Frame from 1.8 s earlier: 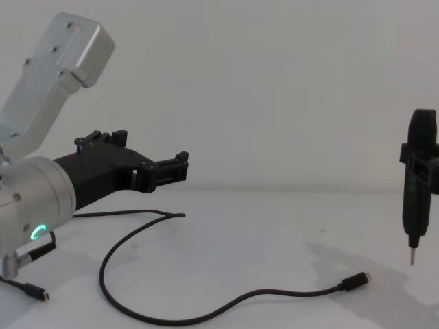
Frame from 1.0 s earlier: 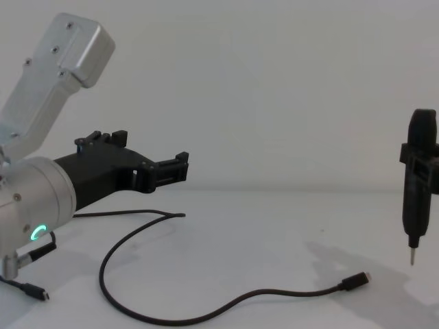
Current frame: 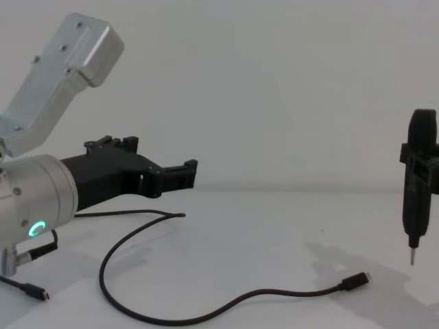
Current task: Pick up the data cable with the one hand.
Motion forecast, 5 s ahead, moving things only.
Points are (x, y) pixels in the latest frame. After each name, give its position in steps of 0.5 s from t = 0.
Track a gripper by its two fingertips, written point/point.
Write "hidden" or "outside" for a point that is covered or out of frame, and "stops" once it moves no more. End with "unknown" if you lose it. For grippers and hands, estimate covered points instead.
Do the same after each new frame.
left gripper: (193, 169)/(134, 144) (209, 204)/(157, 174) (221, 235)/(175, 203) (235, 264)/(192, 229) (248, 286)/(207, 247) (259, 304)/(218, 261) (265, 308)/(225, 265) (266, 308)/(228, 268) (262, 305)/(234, 273) (251, 295)/(241, 282) (246, 291)/(242, 285)

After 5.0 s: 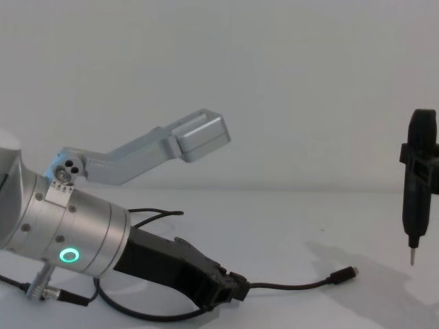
black data cable: (168, 273) (167, 257) (166, 240) (164, 227) (163, 221) stops
black voltage tester pen: (418, 179) (416, 146) (415, 110) (411, 78) (401, 64) (389, 64) (384, 67) (382, 69) (383, 70) (384, 71) (385, 73)
left gripper: (246, 291)/(242, 285) (246, 263)/(243, 256) (246, 232)/(244, 226) (246, 208)/(244, 201) (246, 199)/(244, 191) stops
right gripper: (405, 155)/(420, 151) (404, 121)/(419, 119) (403, 84)/(419, 83) (401, 51)/(417, 51) (391, 37)/(407, 37) (379, 36)/(396, 36) (374, 39)/(391, 39) (372, 41)/(389, 41) (373, 42)/(389, 42) (374, 43)/(391, 43) (375, 45)/(391, 45)

